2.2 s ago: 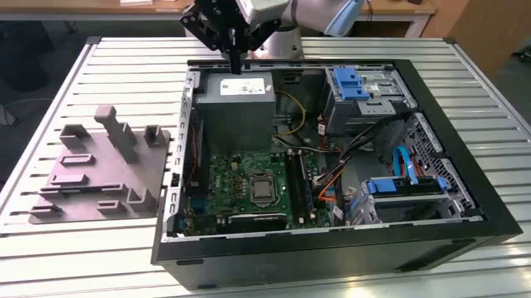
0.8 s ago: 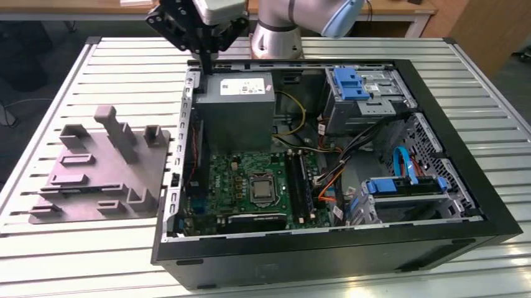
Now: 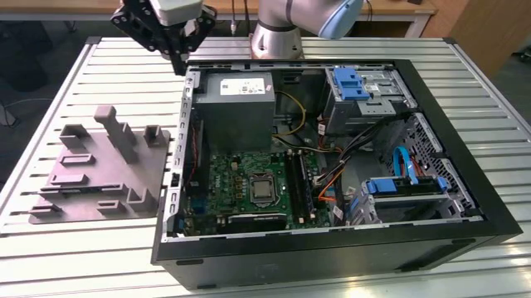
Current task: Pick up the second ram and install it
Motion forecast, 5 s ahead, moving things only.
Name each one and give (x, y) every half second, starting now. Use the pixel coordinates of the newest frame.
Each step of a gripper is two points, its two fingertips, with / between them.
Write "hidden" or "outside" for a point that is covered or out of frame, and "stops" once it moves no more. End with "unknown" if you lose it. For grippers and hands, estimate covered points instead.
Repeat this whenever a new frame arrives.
gripper: (185, 78)/(184, 78) (170, 79)/(170, 79) (157, 80)/(157, 80) (148, 80)/(148, 80) (138, 81)/(138, 81) (131, 81)/(130, 81) (123, 81)/(123, 81) (116, 82)/(116, 82) (111, 82)/(111, 82) (107, 82)/(107, 82) (103, 83)/(103, 83)

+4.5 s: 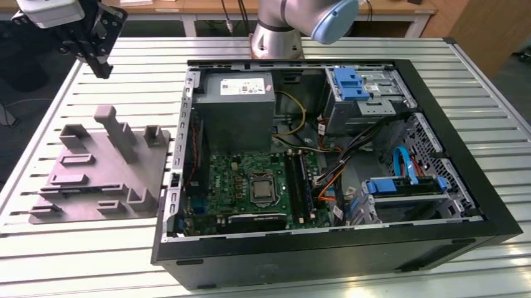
gripper: (107, 82)/(107, 82) (103, 83)/(103, 83) (100, 84)/(99, 84) (96, 85)/(95, 85) (90, 88)/(89, 88) (82, 94)/(82, 94) (75, 101)/(74, 101) (69, 108)/(69, 108) (66, 113)/(66, 113) (63, 118)/(63, 118) (60, 123)/(60, 123)

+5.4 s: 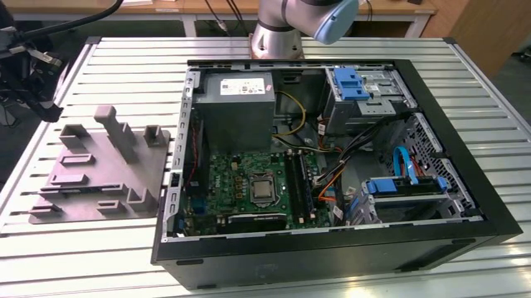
gripper: (59, 126)/(58, 126) (57, 130)/(57, 130) (55, 133)/(55, 133) (53, 138)/(52, 138) (52, 142)/(51, 142) (51, 146)/(50, 146) (50, 150)/(49, 150) (49, 154)/(48, 154) (48, 158)/(48, 158) (48, 161)/(47, 161) (48, 163)/(47, 163)

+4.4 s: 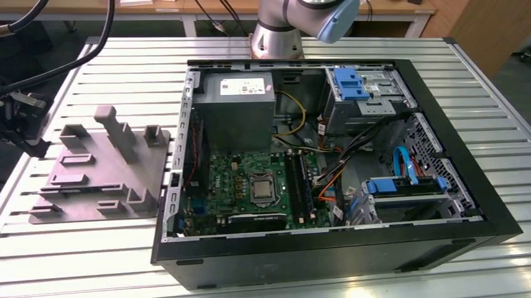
gripper: (48, 160)/(47, 160) (48, 163)/(47, 163) (47, 165)/(47, 165) (47, 168)/(47, 168) (47, 170)/(46, 170) (46, 173)/(46, 173) (49, 177)/(49, 177) (53, 180)/(53, 180) (57, 183)/(57, 183) (61, 186)/(60, 186) (64, 189)/(63, 189)

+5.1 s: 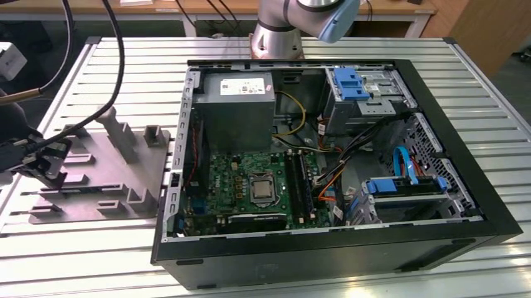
gripper: (64, 189)/(64, 189) (67, 191)/(66, 191) (69, 193)/(69, 193) (71, 195)/(71, 195) (72, 196)/(72, 196) (75, 198)/(74, 198) (77, 199)/(76, 199) (81, 191)/(81, 191) stops

